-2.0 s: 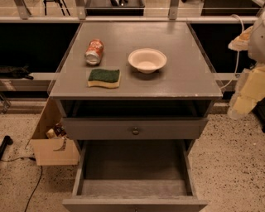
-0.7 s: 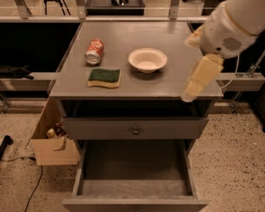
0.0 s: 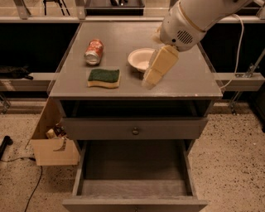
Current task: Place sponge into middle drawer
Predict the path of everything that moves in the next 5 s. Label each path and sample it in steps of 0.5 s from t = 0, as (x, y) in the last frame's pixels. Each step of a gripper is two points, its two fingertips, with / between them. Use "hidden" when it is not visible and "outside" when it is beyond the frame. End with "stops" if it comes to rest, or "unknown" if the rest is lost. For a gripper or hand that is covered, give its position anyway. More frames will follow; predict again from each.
robot gripper: (146, 87)/(152, 38) (142, 85)/(148, 37) (134, 81)/(141, 37) (121, 79)/(129, 39) (101, 83)/(108, 45) (99, 85)/(105, 48) (98, 88)/(103, 52) (105, 88)/(110, 53) (104, 89)/(110, 59) (104, 87)/(109, 62) (105, 84)/(109, 64)

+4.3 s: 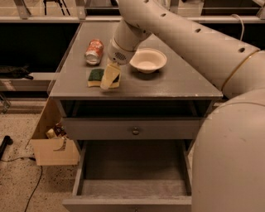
green and yellow sponge: (104, 78) (105, 77) (105, 76) (108, 75) (116, 74) (145, 72) (155, 74) (159, 87) (166, 118) (162, 135) (158, 146)
robot gripper: (104, 88)/(108, 62) (105, 85)/(109, 64) (106, 82)/(109, 66) (109, 80)/(112, 66) (117, 79)/(120, 65) (145, 79)/(149, 62) (155, 82)/(159, 64) (160, 94)/(164, 76) (167, 125)/(171, 107) (163, 142)/(167, 125) (159, 152)/(163, 136)

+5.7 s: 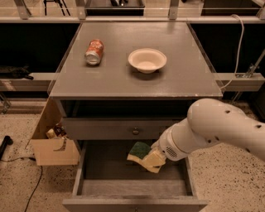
green and yellow sponge: (146, 157) (143, 157) (142, 158) (140, 160) (140, 161) (144, 164) (147, 167) (147, 169) (146, 171) stops
robot gripper: (145, 164)/(149, 149) (142, 164)/(146, 150) (141, 164)/(145, 150) (139, 165)/(143, 153) (139, 166)/(143, 154) (142, 167)/(146, 157) (145, 171)/(149, 161) (144, 172)/(148, 163) (143, 174)/(147, 164) stops

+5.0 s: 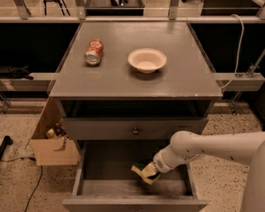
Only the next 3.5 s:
robot gripper: (143, 175)/(147, 166) (145, 175)/(148, 167) (146, 176)/(149, 169) (144, 176)/(147, 168) (142, 174)/(146, 167) (142, 175)/(146, 167) (141, 176)/(145, 166) (138, 178)/(143, 161)

